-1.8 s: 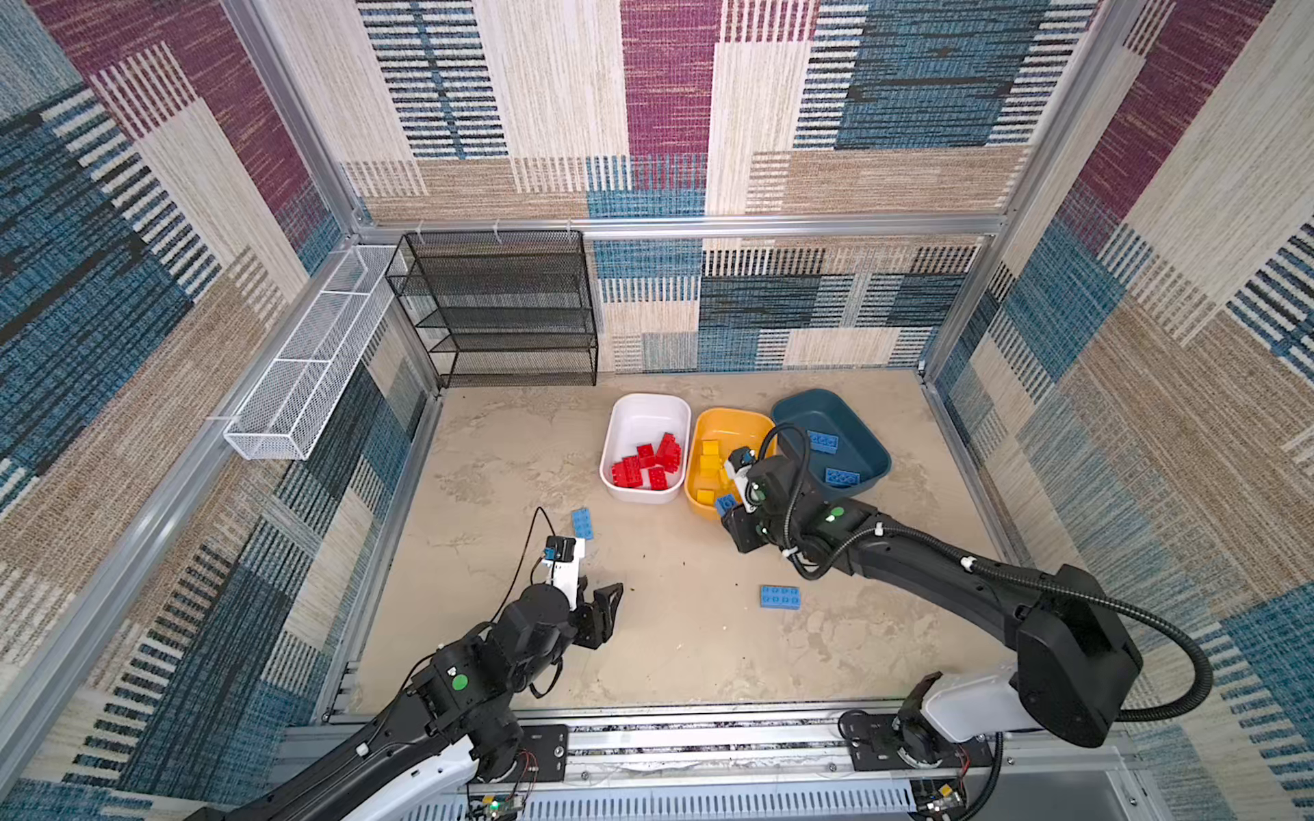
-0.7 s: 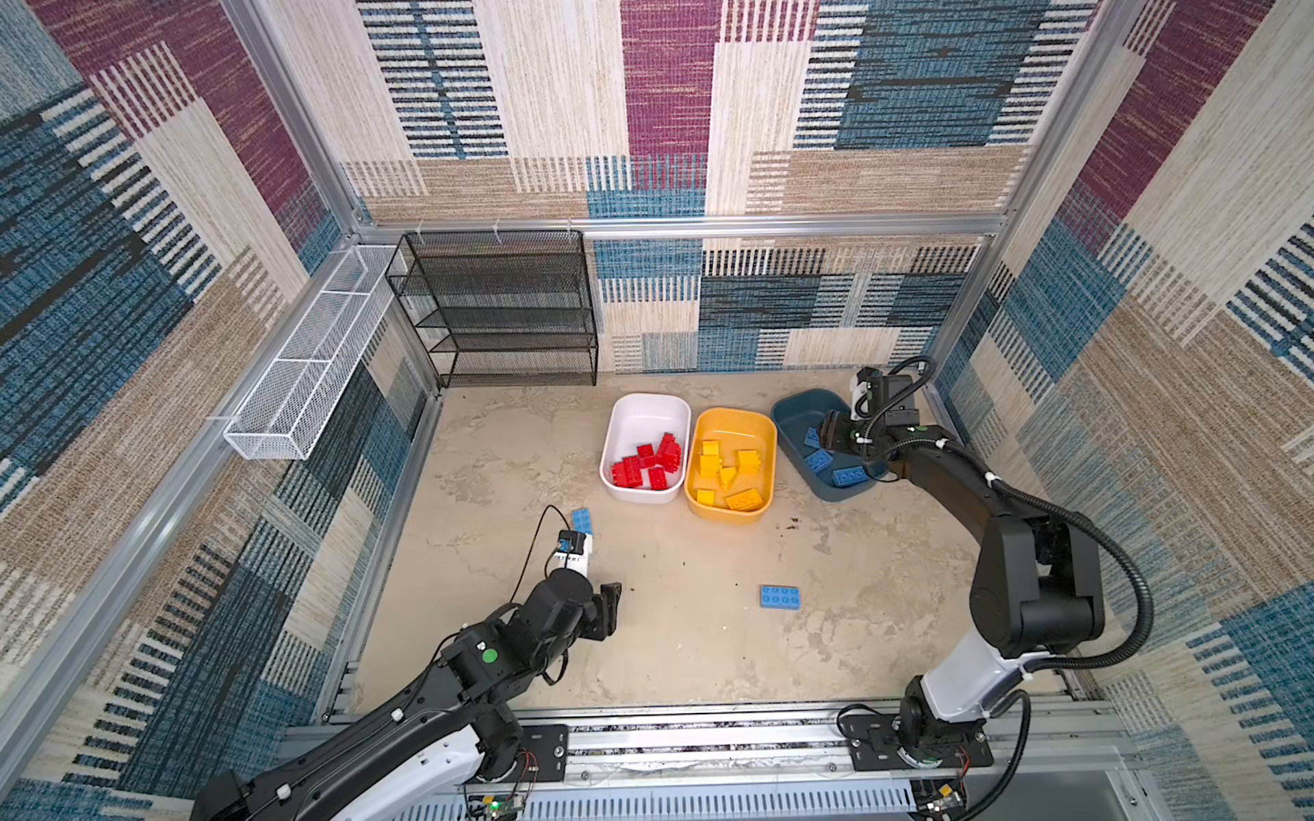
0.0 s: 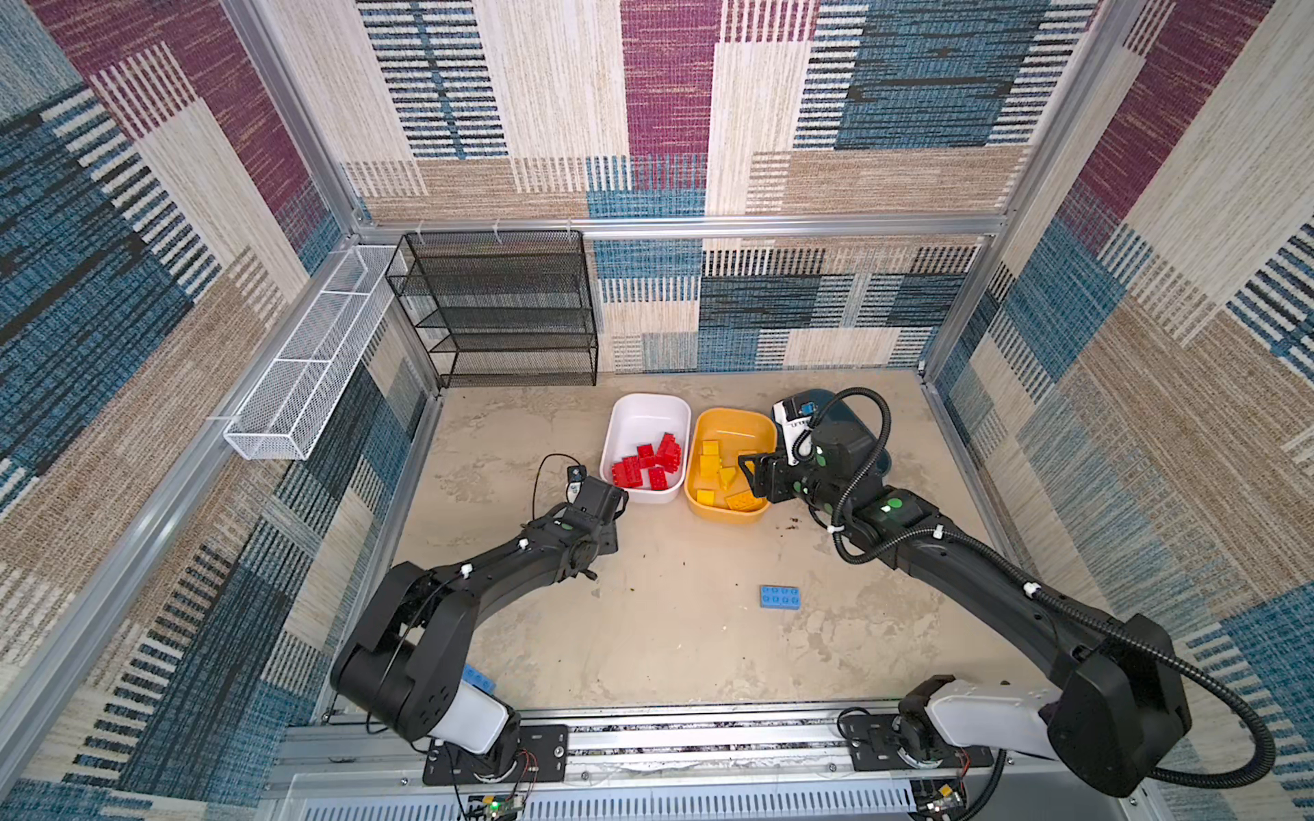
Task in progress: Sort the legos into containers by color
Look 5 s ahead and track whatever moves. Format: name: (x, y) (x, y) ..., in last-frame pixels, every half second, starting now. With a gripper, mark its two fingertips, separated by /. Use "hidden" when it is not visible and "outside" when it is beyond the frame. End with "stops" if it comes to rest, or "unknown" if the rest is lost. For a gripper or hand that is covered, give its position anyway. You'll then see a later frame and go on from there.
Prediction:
left gripper: (597, 534)/(575, 525) (597, 532)/(575, 525) (627, 518)/(606, 514) (720, 480)/(702, 473) (791, 458)/(772, 448) (795, 463)/(775, 450) (773, 488)/(758, 467) (726, 517)/(706, 499) (662, 548)/(630, 540) (634, 561)/(597, 557) (633, 559)/(595, 556)
right gripper: (747, 486)/(739, 458) (752, 490)/(746, 463) (758, 477)/(747, 446) (747, 461)/(730, 422) (735, 469)/(715, 430) (720, 483)/(698, 443) (751, 497)/(732, 456) (767, 535)/(758, 499) (766, 590)/(768, 560) (765, 608)/(770, 585) (768, 571)/(773, 553)

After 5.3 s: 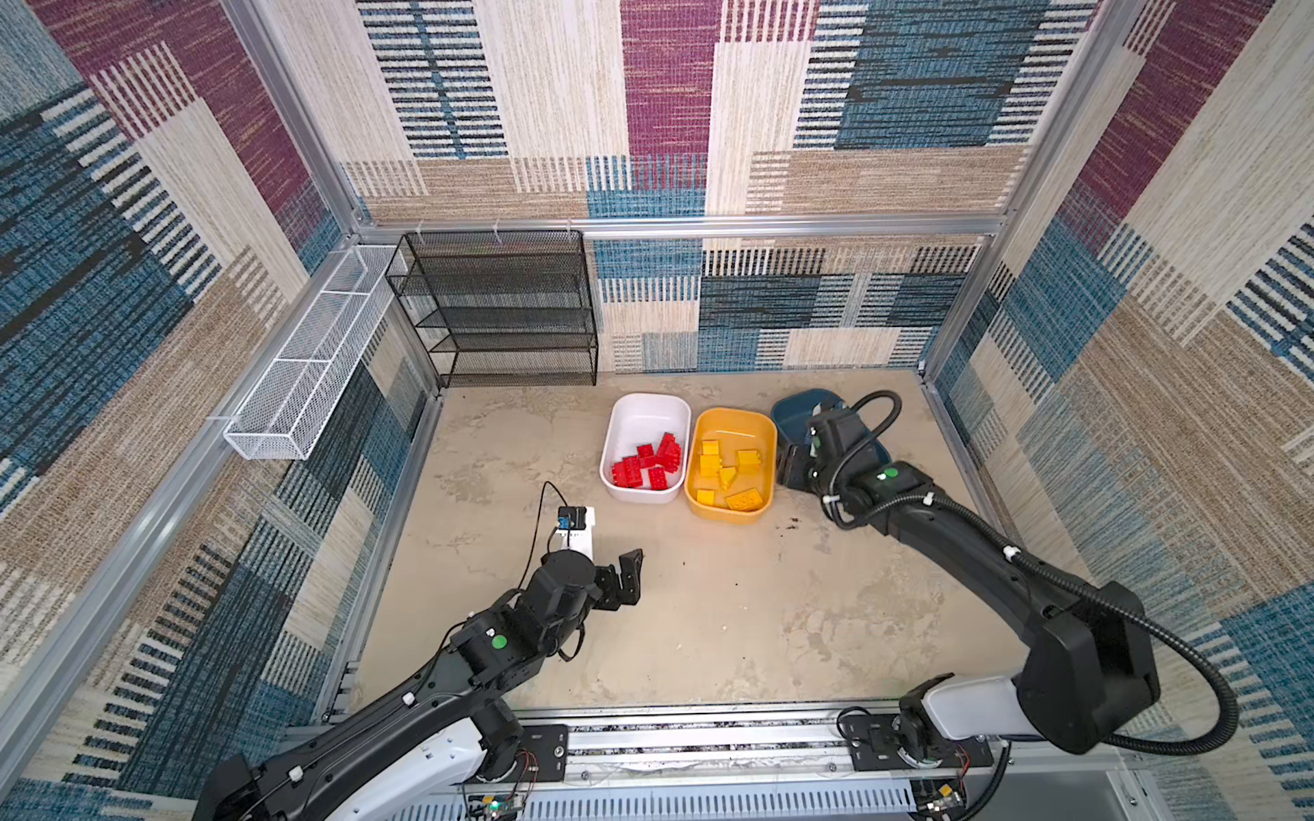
long blue lego brick: hidden hidden (472, 677) (472, 677) (472, 677) (472, 677) (485, 653) (541, 616) (567, 601) stops
left gripper: (641, 550)/(602, 550) (614, 536)/(581, 532) (612, 499)/(571, 499) (618, 412)/(556, 417) (602, 392)/(530, 392) (595, 408)/(525, 406) (587, 414)/(517, 412) (588, 423)/(518, 419) (584, 432)/(514, 428) (575, 439)/(505, 437) (582, 443)/(512, 441)
right gripper: (782, 476)/(786, 458) (811, 443)/(817, 419) (807, 437)/(813, 413) (587, 549)/(612, 555) (460, 644)/(496, 659) (457, 672)/(488, 685) (475, 644)/(502, 660) (526, 608)/(553, 624) (555, 600)/(582, 616) (563, 612)/(589, 626) (569, 608)/(594, 621)

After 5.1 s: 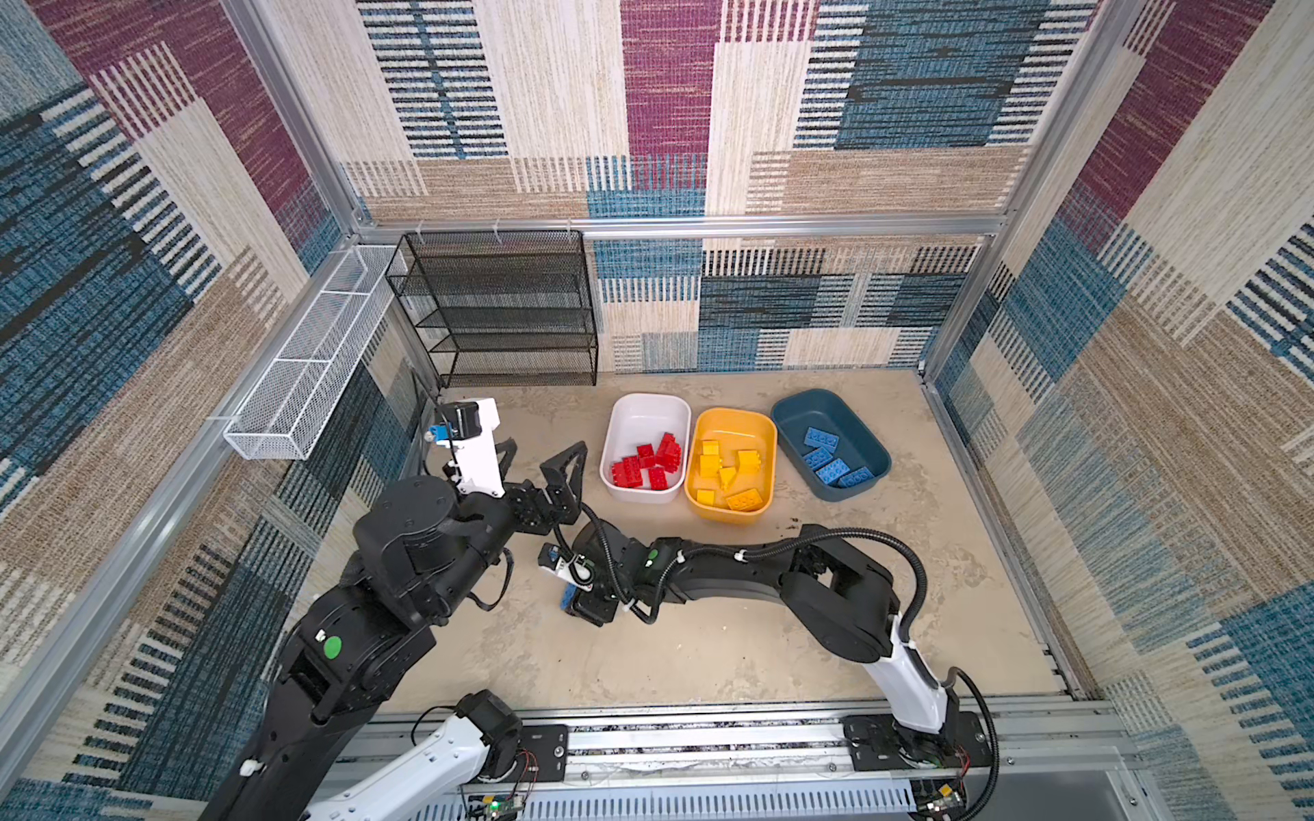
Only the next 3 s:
long blue lego brick: (573, 597) (677, 511) hidden (813, 437) stops
left gripper: (583, 443)/(513, 441) (597, 493)/(554, 495) (606, 546)/(573, 548) (601, 530)/(567, 532) (567, 504)/(535, 508) (536, 508)/(507, 510) (544, 503)/(515, 505)
right gripper: (571, 608)/(595, 620) (669, 527)/(686, 511) (792, 445)/(801, 425) (803, 444)/(811, 419) (829, 482)/(840, 452) (845, 530)/(855, 494) (842, 530)/(852, 493)

